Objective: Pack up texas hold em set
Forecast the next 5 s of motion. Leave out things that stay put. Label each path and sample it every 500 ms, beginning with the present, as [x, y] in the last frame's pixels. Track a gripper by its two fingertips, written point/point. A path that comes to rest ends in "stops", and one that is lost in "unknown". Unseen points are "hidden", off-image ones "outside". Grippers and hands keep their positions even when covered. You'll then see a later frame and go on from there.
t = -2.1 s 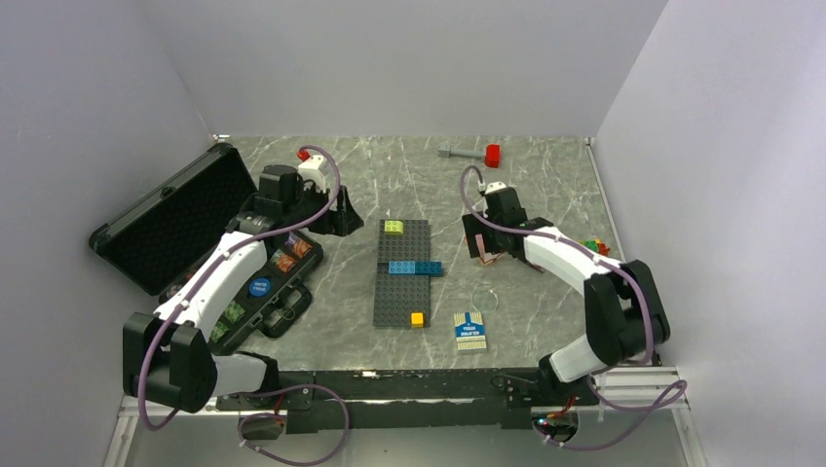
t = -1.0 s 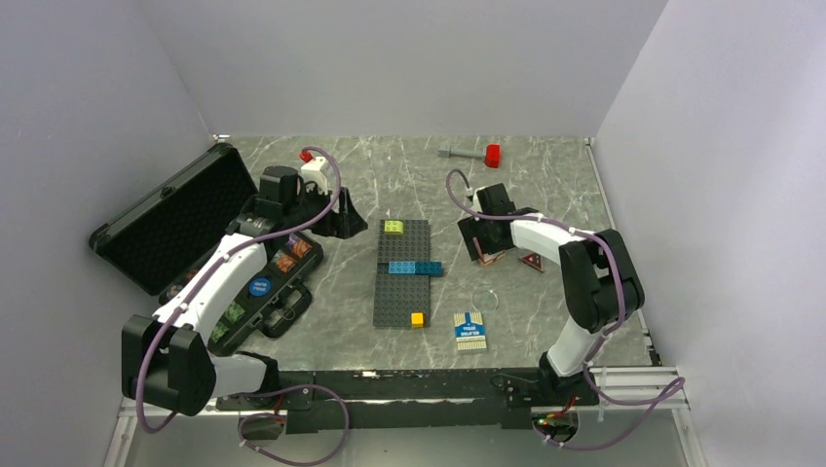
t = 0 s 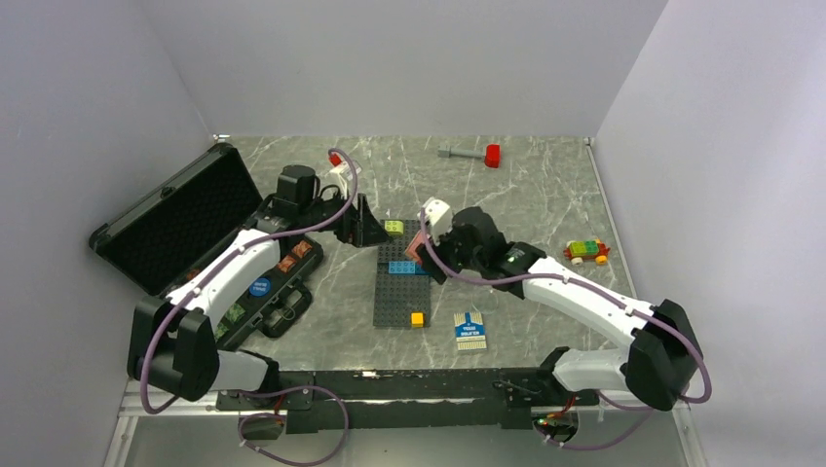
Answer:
red card deck: [418, 248] [398, 257] [395, 256] [394, 252] [344, 249] [266, 248] [230, 252] [224, 254] stops
robot's left gripper: [379, 232]/[393, 239] [391, 246]/[399, 249] [401, 256]/[402, 256] [400, 258]/[402, 258] [329, 223]/[332, 223] [246, 245]/[250, 242] [222, 255]/[225, 250] [216, 259]/[219, 255] [217, 256]/[219, 251] [220, 260]/[222, 254] [201, 281]/[216, 256]
robot's right gripper: [424, 265]/[441, 245] [406, 274]/[421, 250] [406, 273]/[421, 249] [400, 273]/[424, 239] [438, 236]/[471, 215] [456, 234]/[489, 219] stops

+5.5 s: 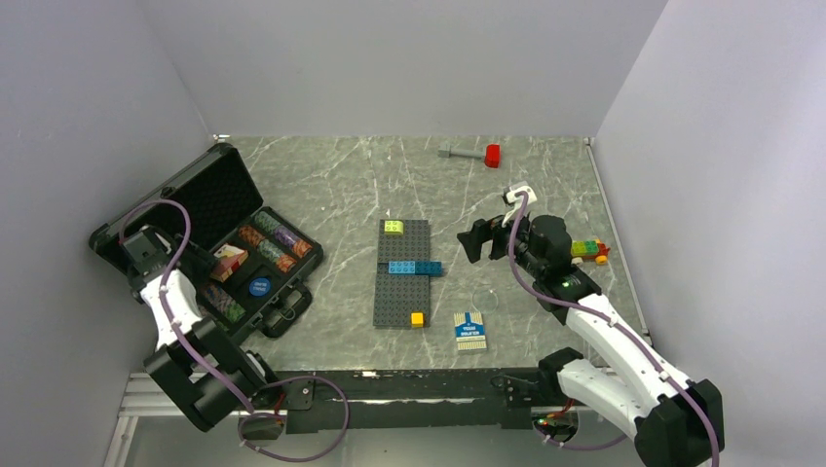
robot's left gripper: [205, 278]/[217, 261] [212, 272]/[222, 260] [213, 272]/[225, 257] [206, 277]/[221, 263] [218, 273]/[225, 267] [221, 273]/[227, 268] [218, 271]/[226, 264] [225, 268]/[230, 264] [222, 264]/[228, 259] [199, 266]/[210, 253] [213, 270]/[223, 259]

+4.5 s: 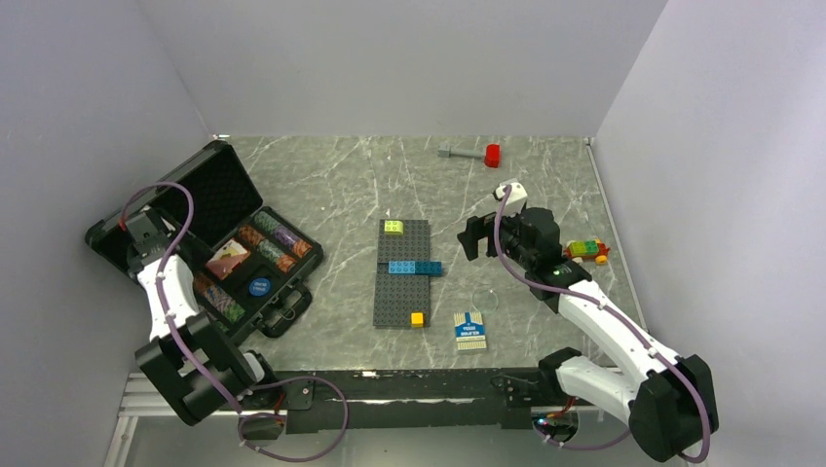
blue Texas Hold'em card deck: [470, 330] [470, 330] [470, 330] [470, 330] [470, 330] [470, 330] [469, 330] [431, 296] [404, 271] [398, 266] [366, 247]
robot's left gripper: [200, 266]/[211, 254] [213, 270]/[223, 259] [216, 248]/[241, 234] [255, 234]/[285, 230] [269, 237]/[297, 234] [270, 237]/[298, 234] [273, 239]/[301, 236] [347, 244]/[369, 248] [404, 261]/[418, 263] [420, 271]/[423, 271] [406, 263]/[410, 263]
robot's right gripper: [459, 235]/[492, 221] [460, 235]/[493, 221] [466, 231]/[501, 223] [460, 272]/[495, 270] [454, 329]/[491, 325] [456, 334]/[489, 329] [456, 335]/[481, 329] [428, 303]/[449, 286] [413, 290]/[428, 265] [417, 286]/[431, 260] [408, 281]/[432, 246]

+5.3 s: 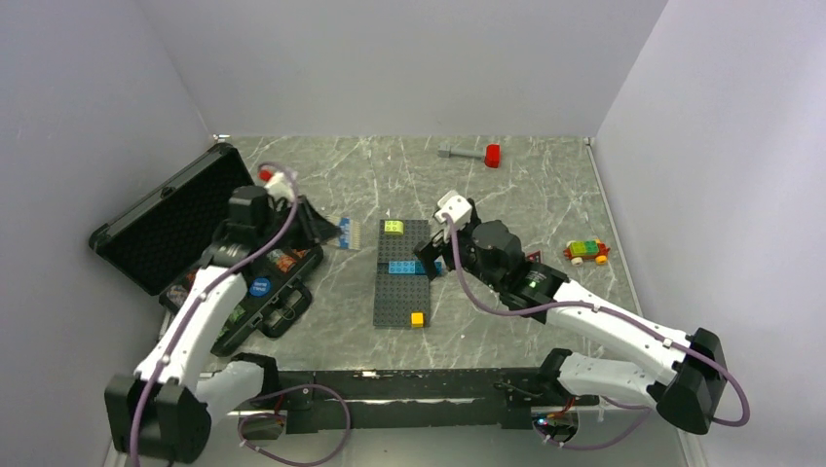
blue Texas Hold'em card deck: [343, 233] [277, 261] [261, 277] [258, 275] [258, 274] [256, 277] [253, 280] stops
robot's left gripper: [336, 232]/[341, 230] [259, 265]/[263, 260] [255, 277]/[259, 272] [248, 276]/[251, 270] [251, 272]/[254, 266] [248, 294]/[262, 269] [216, 282]/[238, 260] [236, 258]/[264, 247] [246, 260]/[273, 250] [257, 264]/[282, 256] [251, 263]/[281, 255]
robot's right gripper: [413, 249]/[444, 221] [427, 245]/[460, 222] [430, 246]/[464, 224] [432, 245]/[465, 223] [432, 246]/[465, 223] [433, 247]/[466, 224] stops

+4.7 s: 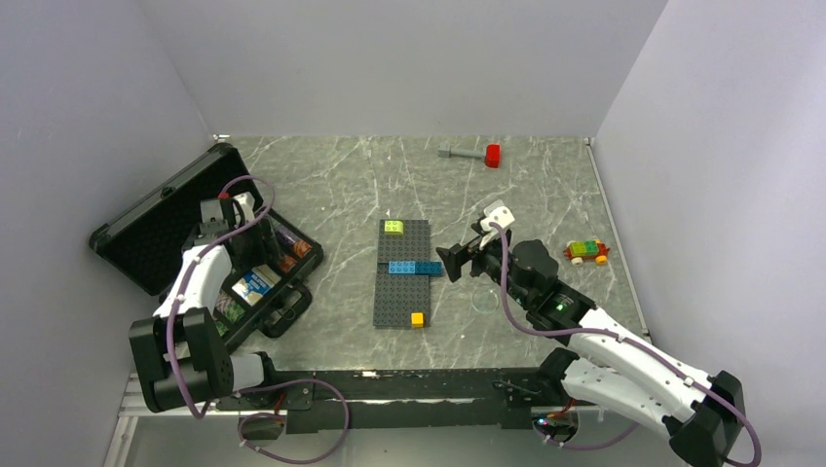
clear round dealer button: [484, 299] [484, 299] [484, 299] [484, 299] [484, 299] [484, 299] [484, 299] [484, 299] [484, 299] [482, 298] [459, 288]
robot's left gripper: [259, 263]/[284, 255] [239, 259]/[268, 250] [251, 273]/[272, 263] [248, 270]/[277, 259] [258, 208]/[293, 207] [281, 208]/[314, 210] [299, 210]/[330, 215] [302, 212]/[333, 216] [309, 214]/[339, 220] [321, 218]/[351, 226] [366, 235]/[387, 244]
robot's right gripper: [437, 247]/[471, 225] [438, 247]/[472, 224] [438, 247]/[472, 224] [439, 245]/[474, 224] [451, 237]/[487, 226] [484, 261]/[520, 264] [470, 289]/[507, 288] [466, 298]/[501, 297] [468, 303]/[501, 302] [470, 302]/[494, 301] [441, 286]/[463, 276]

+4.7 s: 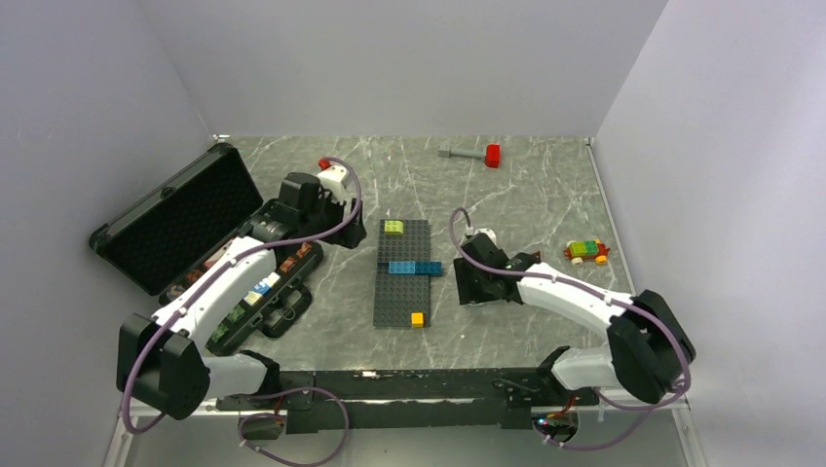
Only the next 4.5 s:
clear round dealer button: [478, 295] [441, 281] [412, 269] [411, 269] [360, 248] [281, 247] [240, 260] [227, 261] stops
robot's left gripper: [339, 224]/[366, 233] [390, 248]/[406, 253] [413, 269]/[422, 272] [421, 271]/[421, 271] [380, 242]/[380, 242] [257, 244]/[257, 244] [232, 261]/[232, 261] [220, 257]/[220, 257] [218, 261]/[220, 256] [219, 266]/[221, 257]
robot's right gripper: [463, 297]/[486, 293] [426, 286]/[446, 272] [414, 288]/[433, 270] [417, 285]/[436, 266] [418, 278]/[449, 252] [432, 275]/[465, 253] [439, 271]/[473, 250] [443, 269]/[478, 248] stops

